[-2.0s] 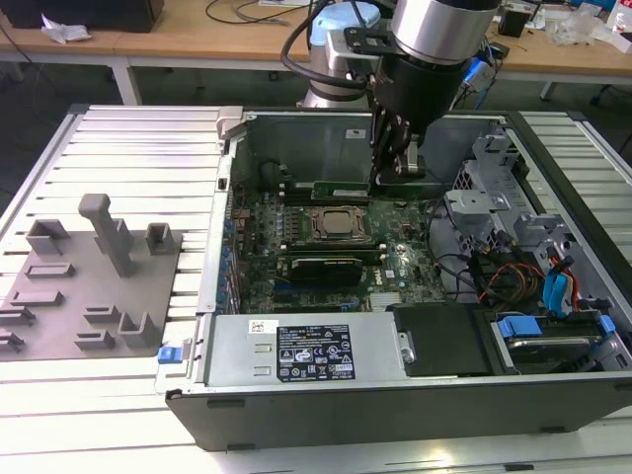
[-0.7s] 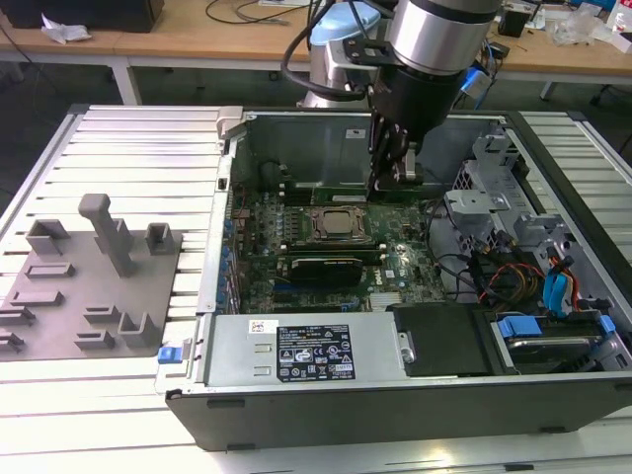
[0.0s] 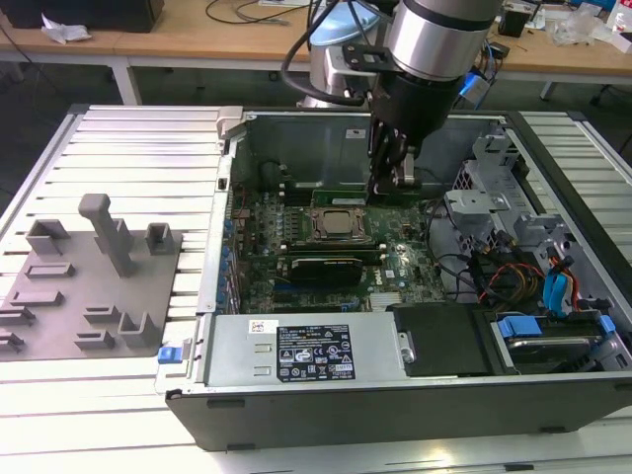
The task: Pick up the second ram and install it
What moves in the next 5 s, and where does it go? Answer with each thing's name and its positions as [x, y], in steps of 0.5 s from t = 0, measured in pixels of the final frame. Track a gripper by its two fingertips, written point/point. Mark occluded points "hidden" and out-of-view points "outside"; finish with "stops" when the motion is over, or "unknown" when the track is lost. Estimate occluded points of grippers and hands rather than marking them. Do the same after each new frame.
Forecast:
green RAM stick: [366, 199] [365, 201] [362, 202] [357, 205] [352, 208] [347, 211] [343, 213] [341, 215] [340, 217] stops
gripper: [373, 198]/[373, 200] [372, 199]/[373, 202] [371, 202]/[372, 204] [365, 204]/[365, 206] [359, 205]/[359, 207] [354, 210]/[355, 212] [349, 210]/[350, 212] [348, 213]/[349, 215] [347, 215]/[348, 217] stops

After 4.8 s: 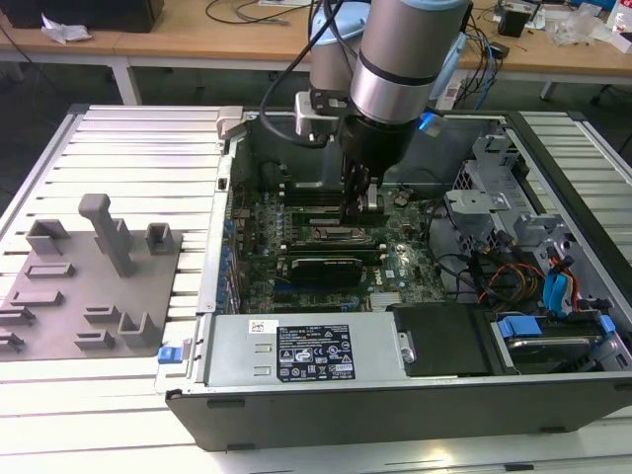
green RAM stick: [339, 219] [338, 221] [338, 224] [337, 228] [337, 232] [336, 236] [336, 240] stops
gripper: [346, 218]/[347, 220] [346, 220]/[346, 222] [345, 221]/[345, 223] [344, 225]/[344, 227] [343, 232]/[343, 234] [342, 236]/[342, 238] stops

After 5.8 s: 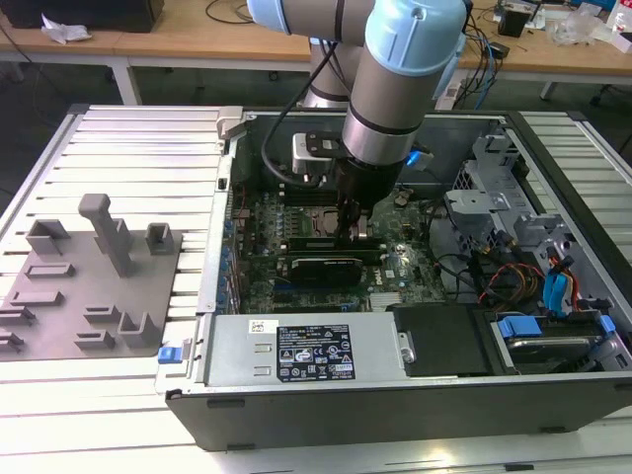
gripper: [341, 242]/[341, 244] [341, 239]/[342, 245] [343, 224]/[344, 226] [345, 218]/[345, 219] [349, 218]/[349, 219] [370, 224]/[370, 224] [372, 235]/[372, 235] [371, 240]/[371, 240] [359, 236]/[359, 236] [328, 237]/[328, 238] [315, 240]/[315, 240]

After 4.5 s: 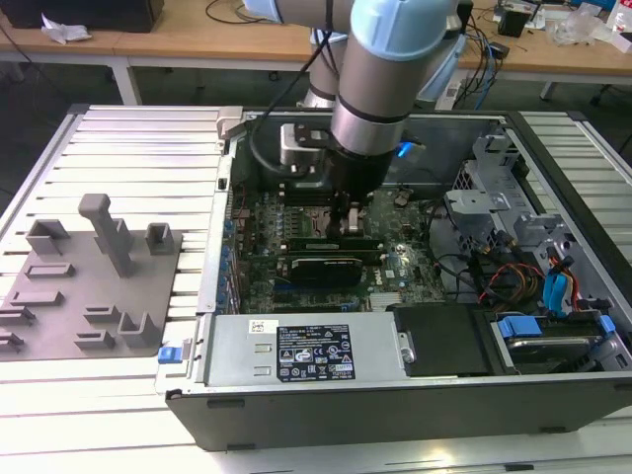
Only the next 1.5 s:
gripper: [328, 237]/[328, 238] [315, 240]/[315, 240] [315, 240]/[315, 240] [331, 234]/[331, 234]

